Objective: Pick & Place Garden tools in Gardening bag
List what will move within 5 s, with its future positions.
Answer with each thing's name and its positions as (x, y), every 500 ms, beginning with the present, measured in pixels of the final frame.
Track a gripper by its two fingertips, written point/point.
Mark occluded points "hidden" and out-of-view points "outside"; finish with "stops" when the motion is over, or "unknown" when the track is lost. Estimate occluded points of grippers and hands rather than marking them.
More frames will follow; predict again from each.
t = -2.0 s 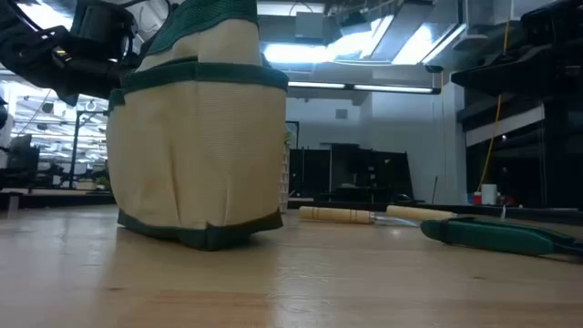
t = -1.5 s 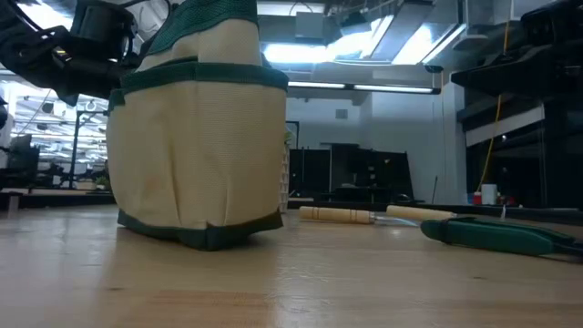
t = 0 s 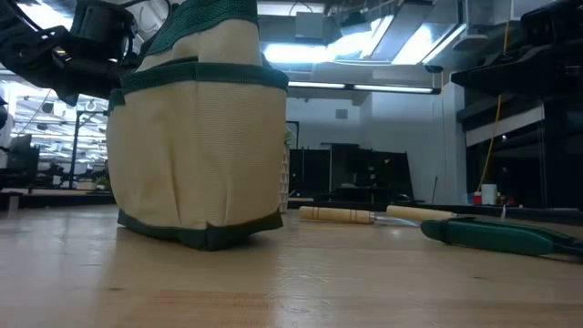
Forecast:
robot's right gripper: (473, 70)/(454, 71) (473, 70)/(454, 71) (473, 70)/(454, 71) (468, 72)/(452, 73) (468, 67)/(452, 75) (466, 64)/(450, 73) (450, 70)/(435, 79) (435, 91)/(425, 105) (423, 117)/(415, 127) (397, 145)/(386, 141) (366, 122)/(359, 118)

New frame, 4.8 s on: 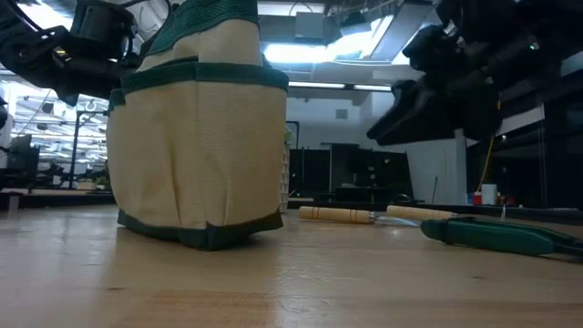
wooden-handled trowel: (384, 219) (384, 219) (384, 219) (384, 219) (384, 219) (384, 219) (371, 213) (338, 166) (313, 84) (310, 16) hidden
robot's right gripper: (378, 135)/(368, 130) (362, 118)/(359, 118) (354, 157)/(353, 153) (340, 184)/(338, 179) (345, 215)/(346, 211) (352, 220)/(351, 215) (351, 217)/(350, 216) (312, 157)/(314, 159) (280, 60)/(283, 64) outside outside

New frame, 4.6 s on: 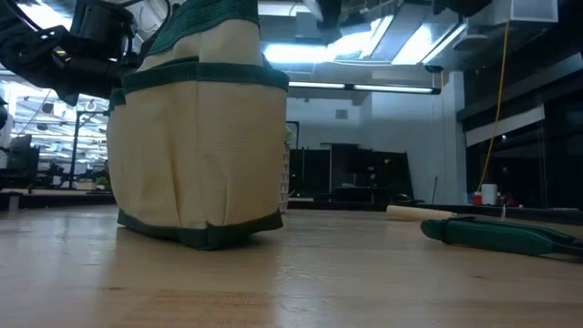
beige and green gardening bag: (198, 129) (198, 129) (198, 129) (198, 129) (198, 129) (198, 129) (197, 129) (196, 129) (196, 129) (200, 128) (214, 128)
wooden-handled trowel: (310, 2) hidden hidden hidden hidden hidden (159, 77) hidden hidden hidden hidden
robot's right gripper: outside outside outside outside outside outside/(155, 6) outside/(163, 22) outside/(189, 18) (223, 62)/(233, 77) (235, 80)/(246, 93) (248, 96)/(254, 101)

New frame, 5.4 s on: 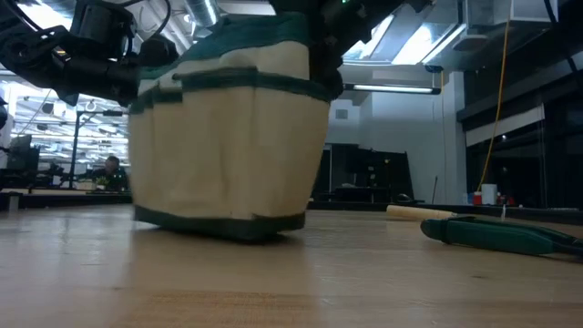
beige and green gardening bag: (230, 131) (283, 150) (303, 154) (322, 158) (338, 161) stops
robot's right gripper: (257, 93)/(257, 93) (293, 118)/(293, 118) (331, 126)/(331, 126) (355, 125)/(355, 125) (354, 123)/(357, 122) (345, 88)/(351, 90) (420, 73)/(423, 78) (473, 101)/(473, 98) (514, 173)/(513, 167) (485, 156)/(486, 152) (478, 139)/(482, 138)

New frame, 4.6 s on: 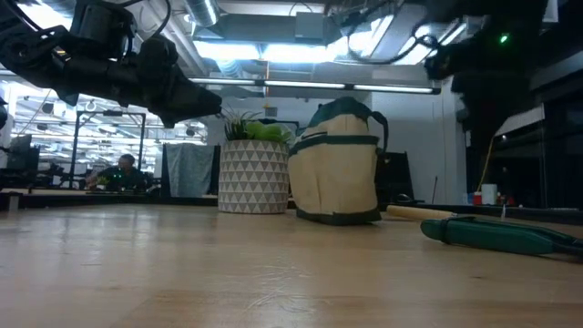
wooden-handled hand rake: (445, 215) (445, 215) (445, 215) (445, 215) (445, 215) (445, 215) (445, 215) (445, 215) (445, 215) (443, 214) (426, 190)
robot's right gripper: (482, 143)/(485, 141) (474, 145)/(476, 145) (463, 150)/(464, 150) (457, 149)/(457, 148) (454, 153)/(454, 154) (449, 169)/(453, 169) (452, 187)/(459, 192) (448, 203)/(456, 206) (450, 216)/(455, 216) (444, 211)/(447, 211) (425, 188)/(428, 188)

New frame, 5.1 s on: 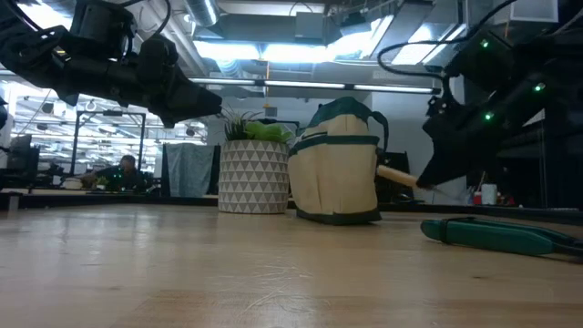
wooden-handled hand rake: (422, 184) (412, 134) (398, 79) (383, 67) (382, 33) (361, 28) (336, 54) (328, 90) (326, 112) hidden hidden
robot's right gripper: (423, 180)/(426, 180) (408, 126)/(411, 127) (394, 75)/(397, 76) (381, 59)/(382, 62) (378, 20)/(377, 25) (360, 5)/(359, 11) (327, 41)/(328, 45) (321, 91)/(323, 94) (322, 97)/(326, 101) (322, 99)/(328, 106) (318, 99)/(325, 109)

